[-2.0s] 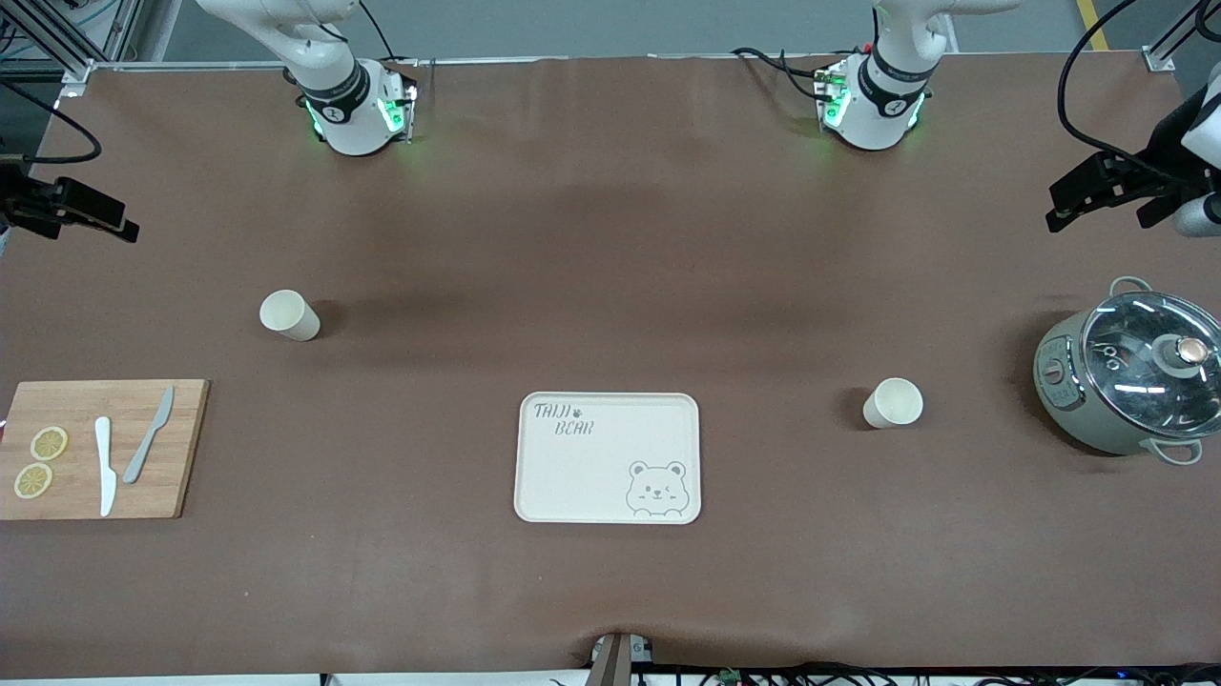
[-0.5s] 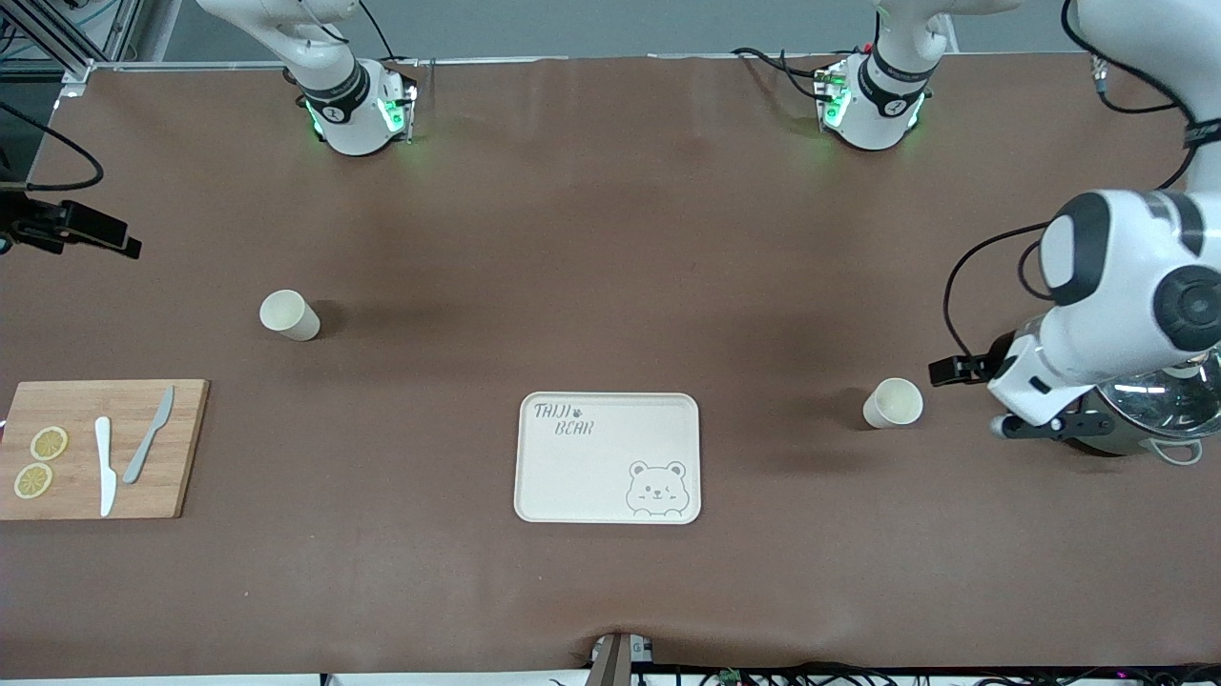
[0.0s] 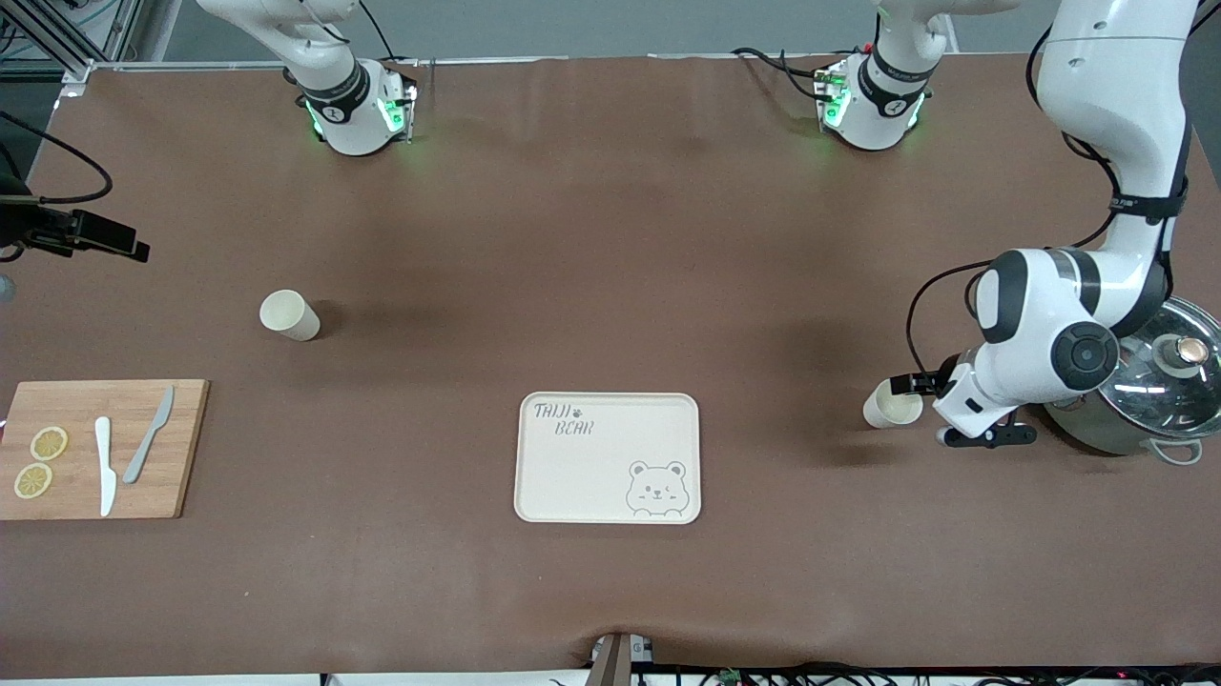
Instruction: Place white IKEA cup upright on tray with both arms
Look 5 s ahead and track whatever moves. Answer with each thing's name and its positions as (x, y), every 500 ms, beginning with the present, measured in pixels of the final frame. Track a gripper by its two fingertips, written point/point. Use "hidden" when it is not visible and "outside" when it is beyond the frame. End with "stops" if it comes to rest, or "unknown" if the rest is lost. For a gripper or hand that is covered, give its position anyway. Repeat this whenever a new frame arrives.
white cup: (290, 314) (290, 314) (290, 314) (290, 314) (290, 314) (290, 314) (289, 314) (288, 314) (287, 313) (286, 313) (343, 329)
white cup: (893, 402) (893, 402) (886, 405) (843, 420) (749, 426) (690, 432) (670, 435) stops
robot's left gripper: (898, 389)/(950, 386) (899, 393)/(931, 391) (912, 405)/(914, 405) (867, 424)/(869, 424) (766, 429)/(768, 429) (702, 438)/(704, 438) (686, 434)/(688, 435) (674, 438)/(702, 438) (663, 444)/(718, 445) (731, 427)/(793, 424) (886, 363)/(958, 360)
robot's right gripper: (76, 250)/(145, 254) (100, 268)/(165, 274) (140, 287)/(199, 294) (172, 292)/(227, 298) (199, 300)/(250, 302) (208, 307)/(257, 307) (233, 310)/(274, 310) (262, 314)/(268, 314) (268, 312)/(270, 312) (263, 311)/(265, 311) (294, 324)/(296, 324)

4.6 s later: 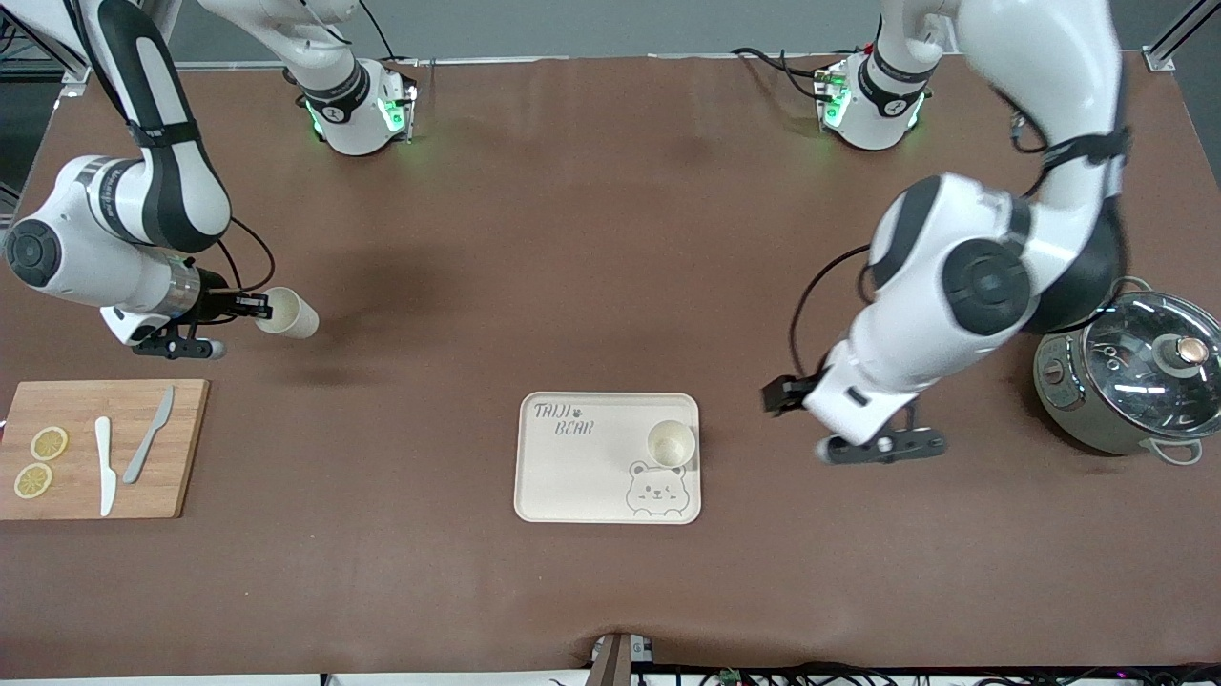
white cup: (286, 313) (364, 336) (443, 359) (506, 382) (534, 398) (541, 410) stops
robot's left gripper: (777, 409)/(842, 405) (921, 347)/(993, 343) (968, 291)/(1044, 283) (1005, 280)/(1083, 270) (1020, 252)/(1101, 247) (1016, 251)/(1096, 246) (1032, 240)/(1114, 235) (1033, 239)/(1115, 233) (1031, 239)/(1113, 233) (1028, 231)/(1110, 226) (1028, 223)/(1111, 218)
robot's right gripper: (265, 313)/(267, 313) (318, 327)/(320, 328) (415, 347)/(417, 348) (499, 370)/(501, 371) (533, 392)/(535, 393) (534, 403)/(535, 404) (529, 407)/(537, 414) (515, 396)/(550, 425) (503, 371)/(546, 404) (429, 367)/(472, 408) (339, 321)/(392, 359)

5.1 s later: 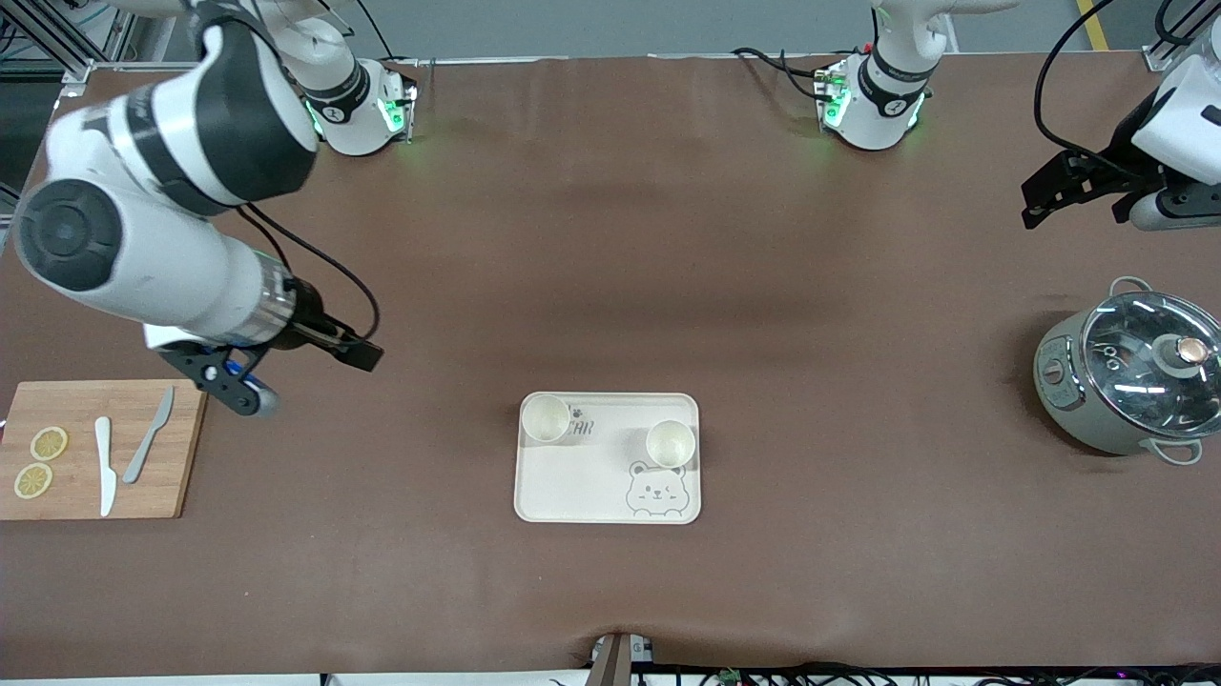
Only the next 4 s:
robot's right gripper: (325, 318)/(380, 355) (197, 291)/(258, 316) (106, 262)/(173, 274) (104, 216)/(175, 222) (67, 218)/(142, 216) (44, 224)/(124, 222) (27, 231)/(110, 229) (40, 226)/(122, 224) (43, 225)/(125, 222)

